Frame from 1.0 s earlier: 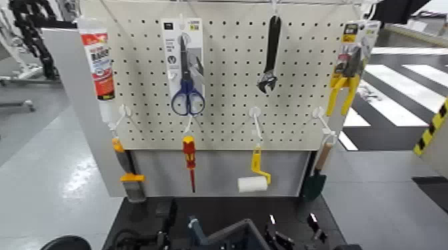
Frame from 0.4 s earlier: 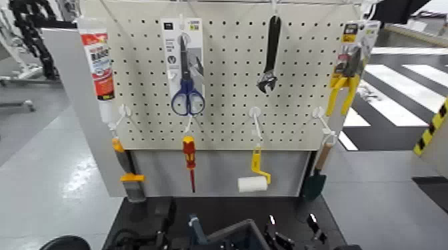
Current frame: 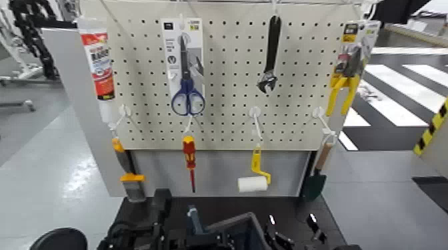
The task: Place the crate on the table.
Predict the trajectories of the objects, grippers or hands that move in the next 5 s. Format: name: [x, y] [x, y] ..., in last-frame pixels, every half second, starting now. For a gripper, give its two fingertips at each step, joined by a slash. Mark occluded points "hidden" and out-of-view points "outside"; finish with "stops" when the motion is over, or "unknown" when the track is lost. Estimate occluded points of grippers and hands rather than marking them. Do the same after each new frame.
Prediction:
dark blue crate with handle: [211, 249] [209, 249] [209, 239] [209, 233] [216, 231] [218, 231] [219, 233] [225, 235] [227, 236] [218, 236] [216, 236]
robot's left gripper: [240, 247]/[240, 246] [235, 238]/[235, 237] [236, 225]/[236, 225] [239, 217]/[239, 216] [249, 218]/[249, 218] [250, 219]/[251, 219] [249, 217]/[249, 216] [251, 217]/[252, 207] [250, 221]/[251, 211] [231, 214]/[237, 210] [210, 218]/[220, 217]

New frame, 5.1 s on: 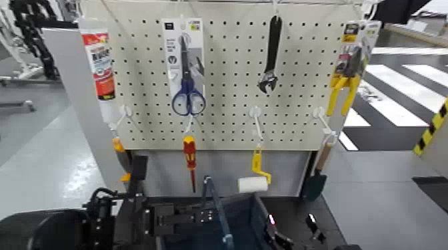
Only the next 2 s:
robot's left gripper: [201, 214]/[213, 215] [168, 192]/[189, 200] [145, 190]/[172, 195] [132, 197]/[163, 201] [127, 201]/[160, 205]

